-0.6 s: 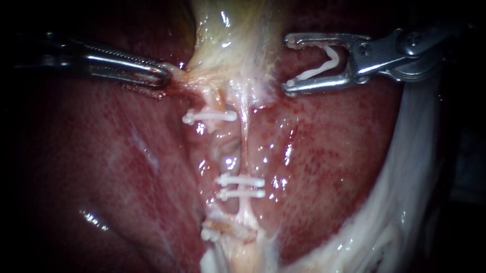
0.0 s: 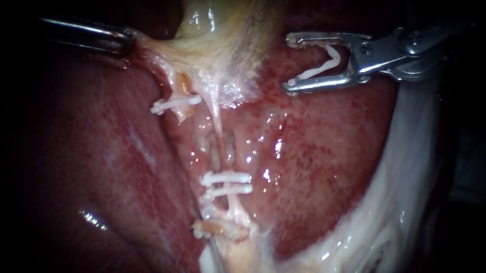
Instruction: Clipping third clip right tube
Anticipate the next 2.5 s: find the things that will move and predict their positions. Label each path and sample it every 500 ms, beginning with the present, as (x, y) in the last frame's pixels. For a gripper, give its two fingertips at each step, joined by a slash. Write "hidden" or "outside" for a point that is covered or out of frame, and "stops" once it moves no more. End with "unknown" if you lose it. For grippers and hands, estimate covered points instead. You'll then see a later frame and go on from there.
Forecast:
white surgical clip: (318, 61) (293, 111) (236, 145) (229, 143) (221, 142) (214, 140)
right gripper: (288, 39)/(286, 89) (262, 93)/(262, 138) (210, 130)/(207, 167) (202, 133)/(200, 161) (194, 136)/(193, 156) (185, 139)/(186, 150)

